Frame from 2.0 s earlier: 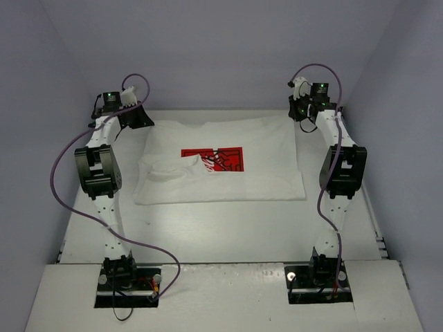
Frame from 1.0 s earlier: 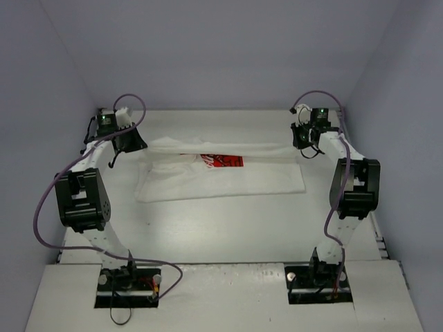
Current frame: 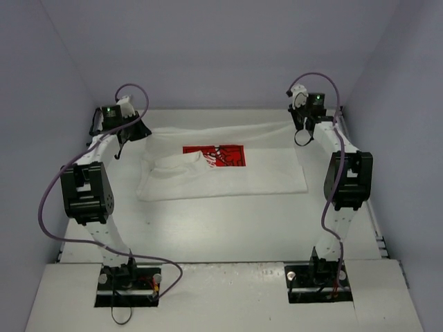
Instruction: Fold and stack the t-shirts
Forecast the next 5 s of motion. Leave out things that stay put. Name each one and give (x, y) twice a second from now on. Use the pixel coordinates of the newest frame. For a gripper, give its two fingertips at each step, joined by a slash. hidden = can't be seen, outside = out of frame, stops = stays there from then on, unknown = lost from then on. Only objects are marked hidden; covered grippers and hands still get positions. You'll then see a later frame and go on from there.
white t-shirt with red print: (222, 162) (222, 171) (222, 172) (222, 173) (222, 173) (222, 173) (222, 173) (222, 172) (222, 176) stops
robot's left gripper: (149, 133)/(149, 133) (153, 151)/(153, 151) (153, 157)/(153, 157) (146, 163)/(155, 159) (160, 142)/(170, 139) (168, 147)/(176, 144) (176, 148)/(177, 148) (174, 149)/(174, 149) (155, 166)/(161, 165) (164, 157)/(171, 156) (187, 161)/(193, 161)
robot's right gripper: (296, 122)/(296, 122) (298, 148)/(298, 147) (299, 155)/(300, 155) (298, 160)/(308, 158) (236, 135)/(243, 131) (201, 139)/(207, 135) (201, 144)/(202, 143) (201, 143)/(201, 143) (200, 182)/(200, 181) (212, 186)/(218, 176) (227, 163)/(237, 155)

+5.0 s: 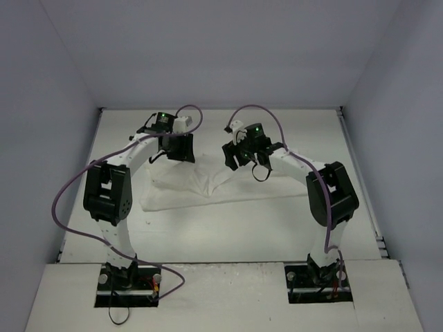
robot's left gripper: (187, 161)/(193, 162) (185, 159)/(191, 160) (191, 162)/(191, 162) (177, 168)/(177, 168) (177, 190)/(177, 190) (174, 199)/(174, 199) (171, 201)/(171, 201) (167, 207)/(167, 207) (163, 207)/(163, 207) (163, 190)/(170, 189) (166, 209)/(171, 207)
robot's right gripper: (227, 164)/(237, 157) (226, 169)/(235, 162) (225, 170)/(234, 163) (215, 177)/(220, 172) (207, 183)/(212, 176) (197, 194)/(200, 189) (205, 199)/(205, 199) (210, 198)/(210, 198) (210, 193)/(210, 193) (205, 182)/(205, 182) (210, 190)/(210, 190)

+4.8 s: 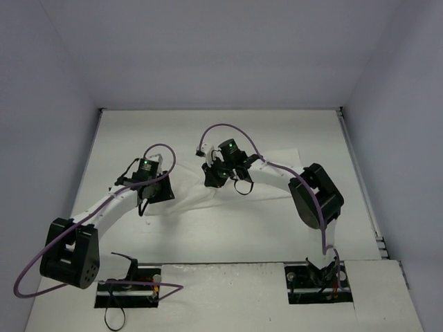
white t-shirt with red print: (224, 182) (224, 182) (224, 182) (224, 182) (224, 181) (224, 181) (224, 181) (226, 178) (224, 177) (204, 183) (201, 182)
robot's left gripper: (166, 198)/(172, 197) (167, 210)/(172, 209) (169, 211)/(171, 211) (170, 209)/(170, 209) (165, 202)/(165, 202) (161, 184)/(161, 184) (155, 168)/(164, 167) (172, 183)/(182, 180) (180, 162)/(190, 161) (185, 129)/(196, 131) (145, 121)/(159, 119)
robot's right gripper: (207, 184)/(207, 184) (211, 191)/(211, 191) (211, 191)/(211, 191) (211, 191)/(211, 191) (210, 189)/(210, 189) (205, 172)/(205, 172) (211, 175)/(222, 165) (260, 155)/(276, 149) (258, 176)/(276, 173) (209, 216)/(225, 207) (216, 186)/(229, 178)

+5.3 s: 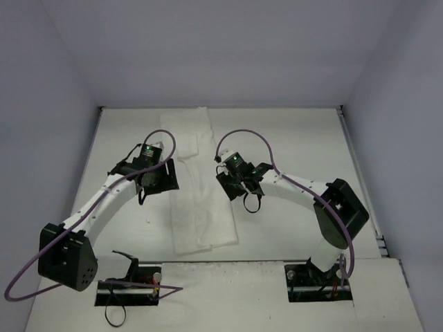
white t-shirt with red print: (199, 182) (199, 183) (199, 184) (196, 174) (199, 165) stops
robot's left gripper: (162, 192)/(176, 188) (172, 200)/(185, 196) (171, 175)/(184, 173) (177, 159)/(189, 158) (167, 147)/(181, 145) (159, 218)/(173, 213) (166, 229)/(177, 223) (173, 226)/(178, 224) (178, 225)/(178, 225) (179, 239)/(179, 239) (179, 210)/(179, 210)
robot's right gripper: (231, 195)/(240, 189) (230, 200)/(238, 192) (211, 190)/(218, 181) (211, 180)/(220, 173) (220, 158)/(239, 149) (237, 199)/(243, 198) (227, 212)/(238, 212) (226, 216)/(235, 217) (230, 218)/(230, 218) (238, 229)/(238, 229) (227, 200)/(227, 200)

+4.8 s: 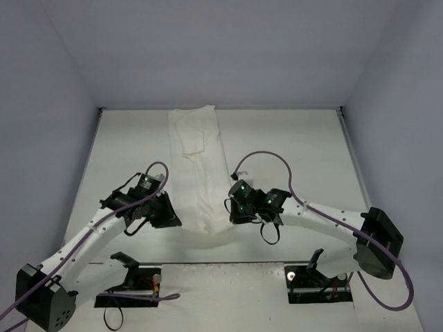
white t-shirt with red print: (200, 171) (199, 159) (198, 154) (197, 152) (197, 152) (197, 152) (197, 152) (197, 152) (197, 161) (197, 173) (195, 174)
robot's left gripper: (179, 224)/(179, 224) (168, 180)/(168, 180) (174, 163)/(174, 163) (172, 157)/(175, 155) (162, 141)/(171, 137) (168, 204)/(178, 200) (167, 195)/(177, 191) (175, 190)/(175, 190) (176, 216)/(176, 216) (176, 218)/(176, 218) (162, 176)/(162, 176)
robot's right gripper: (233, 219)/(233, 219) (228, 174)/(228, 174) (223, 156)/(223, 156) (220, 153)/(222, 152) (224, 136)/(230, 134) (227, 191)/(241, 188) (221, 189)/(233, 186) (224, 186)/(225, 186) (235, 213)/(235, 213) (237, 204)/(237, 204) (219, 161)/(219, 161)

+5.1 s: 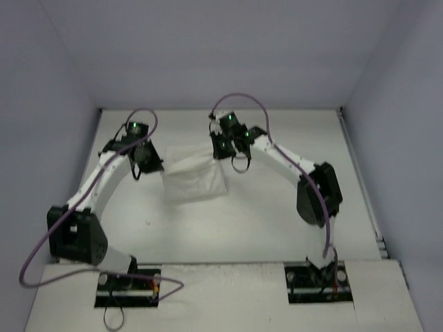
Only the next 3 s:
white t-shirt with red print: (194, 174) (195, 163) (195, 163) (195, 163) (198, 160) stops
robot's left gripper: (162, 168)/(162, 168) (163, 143)/(169, 140) (163, 136)/(164, 135) (178, 150)/(178, 150) (157, 129)/(167, 126) (91, 137)/(113, 131) (84, 175)/(107, 168)
robot's right gripper: (216, 157)/(216, 157) (214, 136)/(225, 134) (216, 131)/(216, 130) (208, 155)/(209, 154) (237, 131)/(248, 128) (313, 114)/(342, 120) (320, 141)/(350, 148)

